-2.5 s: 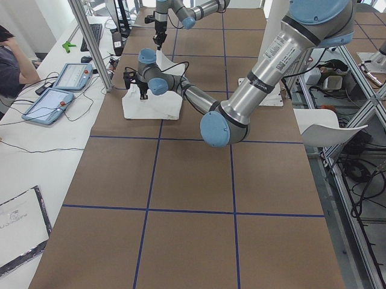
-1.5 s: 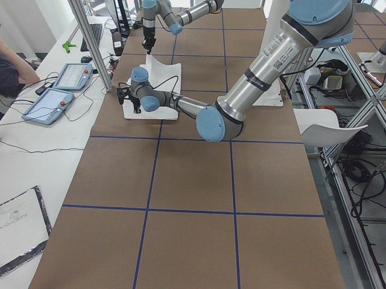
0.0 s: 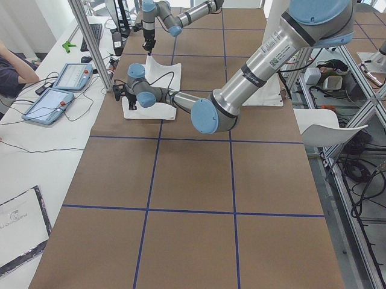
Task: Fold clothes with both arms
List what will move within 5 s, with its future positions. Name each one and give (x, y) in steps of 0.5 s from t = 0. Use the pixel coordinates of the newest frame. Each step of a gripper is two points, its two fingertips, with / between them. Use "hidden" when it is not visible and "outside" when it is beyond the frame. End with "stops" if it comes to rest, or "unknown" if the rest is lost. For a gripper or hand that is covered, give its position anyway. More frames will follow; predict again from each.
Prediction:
white folded shirt: (153, 91) (153, 92) (153, 92) (153, 92) (153, 92) (153, 92) (153, 92) (153, 92) (155, 90) (157, 88) (162, 85)
robot's left gripper: (131, 109)/(131, 109) (131, 108)/(131, 108) (131, 110)/(130, 105) (132, 112)/(129, 99) stops
robot's right gripper: (150, 55)/(151, 55) (150, 55)/(150, 55) (149, 56)/(152, 54) (150, 57)/(157, 52) (170, 61)/(175, 56) (182, 67)/(186, 62) (180, 67)/(184, 62) (179, 68)/(183, 63) (180, 68)/(182, 65) (181, 65)/(181, 65) (192, 51)/(192, 51)

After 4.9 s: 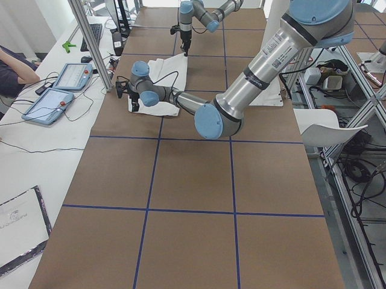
white folded shirt: (159, 86) (179, 80) (199, 74) (213, 70) stops
robot's left gripper: (134, 111)/(132, 99) (136, 109)/(134, 97) (138, 108)/(136, 96) (146, 105)/(144, 92) (169, 94)/(167, 82) (196, 88)/(192, 78) (204, 91)/(199, 83) (204, 94)/(200, 86) (205, 95)/(200, 87) (205, 95)/(201, 88) (204, 91)/(204, 90)
robot's right gripper: (190, 53)/(190, 53) (218, 47)/(218, 47) (248, 50)/(248, 50) (251, 55)/(252, 51) (235, 54)/(238, 48) (219, 47)/(223, 43) (215, 45)/(220, 41) (214, 44)/(219, 40) stops

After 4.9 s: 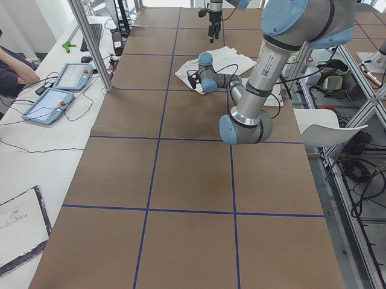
white folded shirt: (213, 70) (210, 71) (203, 75) (196, 80) (188, 83) (181, 85) (175, 87) stops
robot's left gripper: (205, 92)/(204, 91) (197, 88)/(197, 88) (178, 94)/(178, 94) (153, 101)/(153, 101) (141, 93)/(141, 93) (136, 96)/(135, 92) (134, 106)/(134, 94) (151, 111)/(151, 97) (166, 108)/(166, 93) (168, 109)/(169, 94) (170, 109)/(170, 95)
robot's right gripper: (212, 43)/(217, 39) (211, 42)/(216, 39) (208, 42)/(214, 39) (207, 43)/(212, 40) (205, 45)/(210, 42) (202, 47)/(207, 44) (199, 53)/(202, 49) (198, 66)/(198, 60) (202, 79)/(199, 71) (208, 83)/(204, 74) (211, 83)/(207, 74)

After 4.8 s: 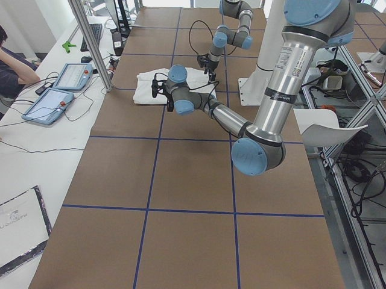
robot's left gripper: (169, 109)/(169, 94) (172, 109)/(172, 95) (174, 109)/(174, 95) (176, 107)/(176, 93) (179, 104)/(178, 90) stops
robot's right gripper: (210, 83)/(207, 74) (211, 83)/(207, 74) (209, 80)/(205, 71) (208, 75)/(204, 65) (208, 67)/(204, 58) (201, 67)/(197, 58) (191, 76)/(187, 67) (188, 80)/(185, 71) (188, 81)/(184, 72) (186, 78)/(183, 69) (185, 67)/(182, 58)

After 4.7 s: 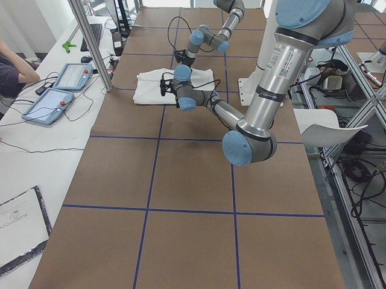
robot's left gripper: (177, 105)/(177, 91) (177, 104)/(177, 90) (177, 102)/(177, 88) (181, 101)/(180, 87) (199, 96)/(195, 83) (213, 97)/(208, 86) (215, 100)/(209, 89) (215, 102)/(209, 91) (215, 102)/(209, 93) stops
robot's right gripper: (185, 76)/(182, 67) (186, 61)/(183, 52) (187, 56)/(184, 47) (194, 57)/(192, 50) (198, 57)/(199, 51) stops

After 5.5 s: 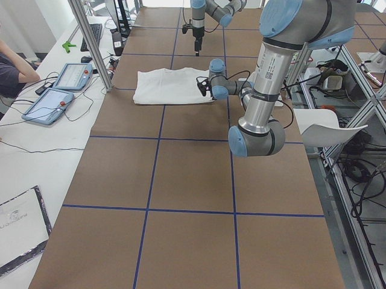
robot's left gripper: (214, 100)/(211, 96) (213, 97)/(212, 96) (213, 94)/(213, 94) (213, 93)/(213, 93) (213, 93)/(213, 93) (213, 93)/(213, 93) (213, 92)/(213, 92) (213, 93)/(213, 93) (213, 94)/(213, 93) (213, 92)/(213, 92) (219, 83)/(219, 83)
robot's right gripper: (198, 56)/(200, 51) (198, 56)/(200, 51) (201, 62)/(206, 56) (208, 72)/(215, 66) (206, 76)/(214, 70) (207, 77)/(215, 71) (207, 78)/(215, 72) (207, 77)/(213, 72) (209, 75)/(210, 74) (209, 73)/(209, 73) (214, 70)/(214, 69)

